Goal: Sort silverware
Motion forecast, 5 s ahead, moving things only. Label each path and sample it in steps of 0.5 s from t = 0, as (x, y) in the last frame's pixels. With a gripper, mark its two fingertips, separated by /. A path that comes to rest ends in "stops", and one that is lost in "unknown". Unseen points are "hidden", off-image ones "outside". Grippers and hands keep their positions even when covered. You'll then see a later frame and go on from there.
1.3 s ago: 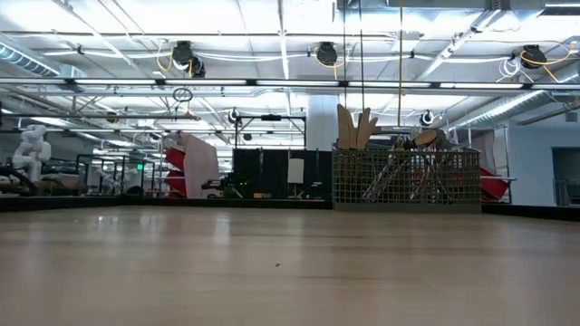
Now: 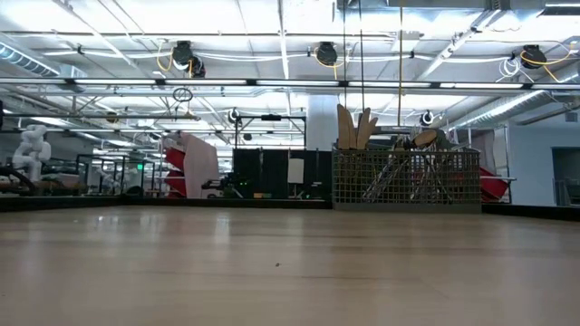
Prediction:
metal fork: hidden hidden hidden hidden hidden (409, 69) (420, 94) (416, 121) (419, 141) (418, 152) (417, 164)
robot's left gripper: outside outside outside outside outside (268, 21)/(274, 10) (217, 50)/(225, 38) (214, 56)/(223, 43) (214, 56)/(222, 44) (214, 56)/(222, 44) (218, 50)/(226, 37)
robot's right gripper: outside outside outside outside outside (398, 44)/(398, 44) (415, 78)/(415, 78) (414, 105)/(414, 105) (423, 124)/(423, 124) (419, 117)/(430, 118) (421, 77)/(434, 82)

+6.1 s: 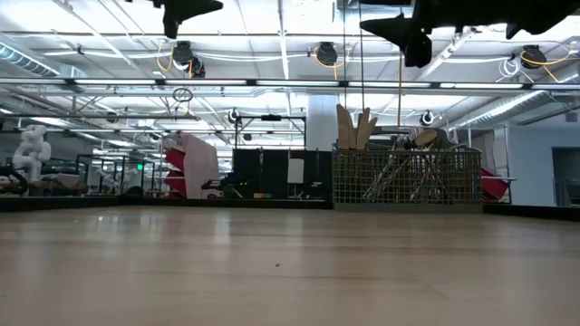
robot's left gripper: (226, 6)/outside (176, 28)/(175, 10) (153, 34)/(149, 15) (153, 45)/(150, 26) (155, 49)/(152, 31) (158, 49)/(155, 31) (163, 74)/(159, 58) (164, 89)/(161, 76) (163, 97)/(162, 86) stops
robot's right gripper: (361, 1)/(360, 23) (375, 5)/(372, 23) (426, 44)/(424, 47) (438, 67)/(438, 67) (448, 95)/(448, 95) stops

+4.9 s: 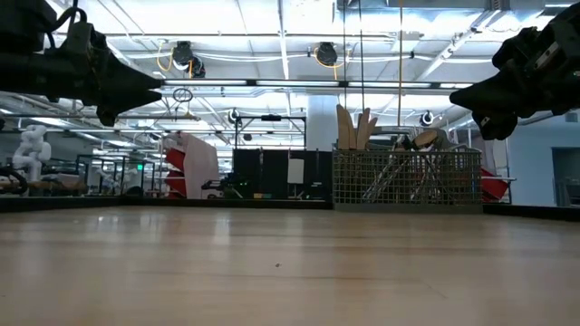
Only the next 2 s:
robot's right gripper: (451, 98)/(451, 98) (453, 95)/(453, 95) (473, 84)/(473, 84) stops

